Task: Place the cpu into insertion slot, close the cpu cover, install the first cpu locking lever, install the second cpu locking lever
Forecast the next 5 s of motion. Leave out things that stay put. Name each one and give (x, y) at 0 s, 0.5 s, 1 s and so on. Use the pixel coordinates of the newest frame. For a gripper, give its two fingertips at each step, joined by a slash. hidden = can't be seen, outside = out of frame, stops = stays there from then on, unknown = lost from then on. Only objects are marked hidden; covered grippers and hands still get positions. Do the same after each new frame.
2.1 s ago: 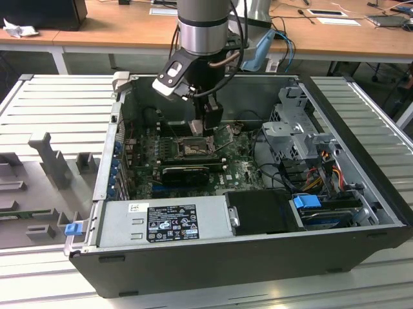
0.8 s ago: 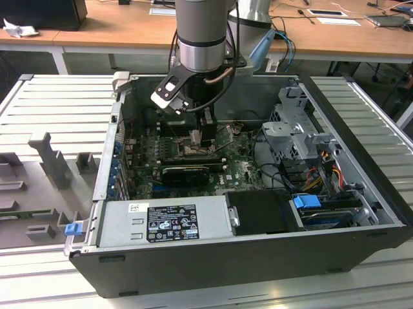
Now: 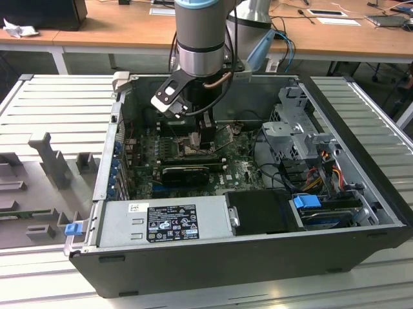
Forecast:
gripper: (207, 157)/(203, 143) (205, 155)/(201, 141) (202, 156)/(198, 142) (200, 157)/(196, 143) (199, 157)/(196, 143) (199, 158)/(196, 144) (199, 160)/(196, 146) (198, 161)/(196, 148) stops

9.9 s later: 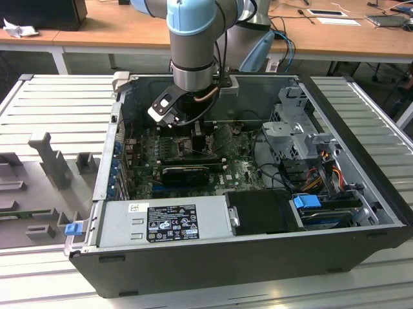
gripper: (200, 164)/(196, 148) (200, 163)/(196, 147) (199, 158)/(197, 148) (198, 153)/(198, 151) (198, 151)/(198, 151) (198, 151)/(198, 150) (198, 151)/(198, 150) (202, 151)/(202, 151) (203, 150)/(202, 150) (203, 147)/(203, 147) (203, 145)/(203, 145)

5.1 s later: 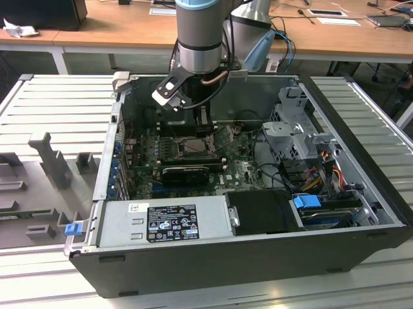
gripper: (203, 145)/(203, 145) (204, 145)/(204, 145) (205, 144)/(205, 144) (207, 144)/(207, 144) (208, 142)/(208, 142) (211, 142)/(211, 142) (212, 141)/(212, 141) (212, 139)/(212, 139) (213, 138)/(213, 138) (215, 138)/(215, 137) (217, 136)/(217, 136)

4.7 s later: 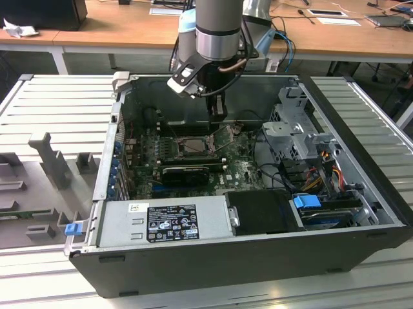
gripper: (215, 137)/(215, 137) (218, 136)/(217, 135) (222, 135)/(222, 135) (226, 135)/(226, 135) (228, 135)/(228, 135) (230, 135)/(230, 135) (232, 135)/(232, 134) (233, 135)/(233, 134) (234, 135)/(234, 134) (236, 134)/(236, 134) (238, 134)/(238, 134)

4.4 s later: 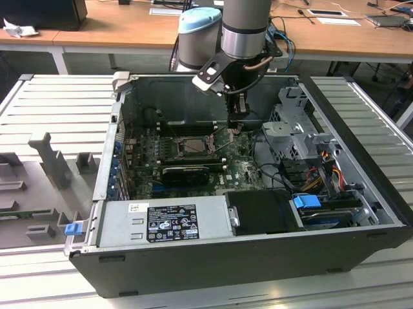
gripper: (235, 134)/(235, 134) (237, 134)/(237, 134) (239, 134)/(239, 134) (242, 134)/(241, 134) (244, 134)/(244, 134) (244, 135)/(244, 134) (244, 136)/(244, 135) (243, 139)/(243, 138) (246, 140)/(246, 140) (245, 142)/(245, 141) (243, 141)/(243, 140)

